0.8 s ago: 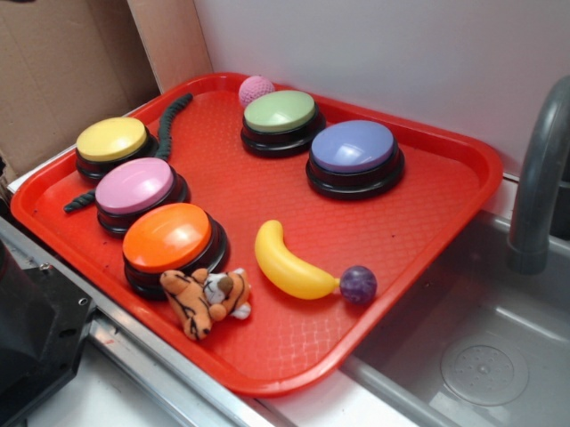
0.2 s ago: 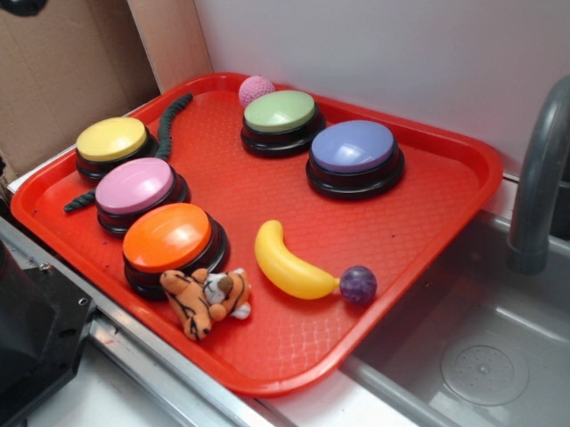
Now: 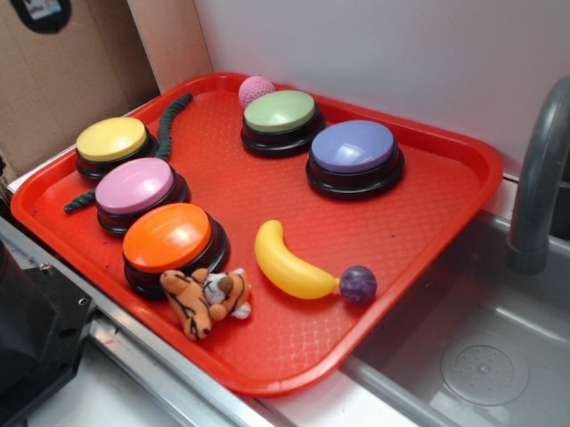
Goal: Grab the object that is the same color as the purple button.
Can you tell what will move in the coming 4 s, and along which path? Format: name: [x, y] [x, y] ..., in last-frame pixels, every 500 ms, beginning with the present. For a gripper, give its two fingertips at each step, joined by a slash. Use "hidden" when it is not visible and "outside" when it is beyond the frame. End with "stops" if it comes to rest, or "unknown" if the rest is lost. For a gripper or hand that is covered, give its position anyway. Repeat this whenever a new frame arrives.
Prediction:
purple ball: [358, 285] [358, 285] [358, 285] [358, 285] [358, 285] [358, 285] [361, 286] [339, 249] hidden
robot's right gripper: outside/[64, 23] [199, 30]/[175, 81] [299, 113]/[240, 163] [345, 172]/[297, 229] [369, 234]/[323, 290] [388, 265]/[346, 324] [391, 280]/[362, 322] [373, 262]/[356, 301] [296, 136]/[303, 166]

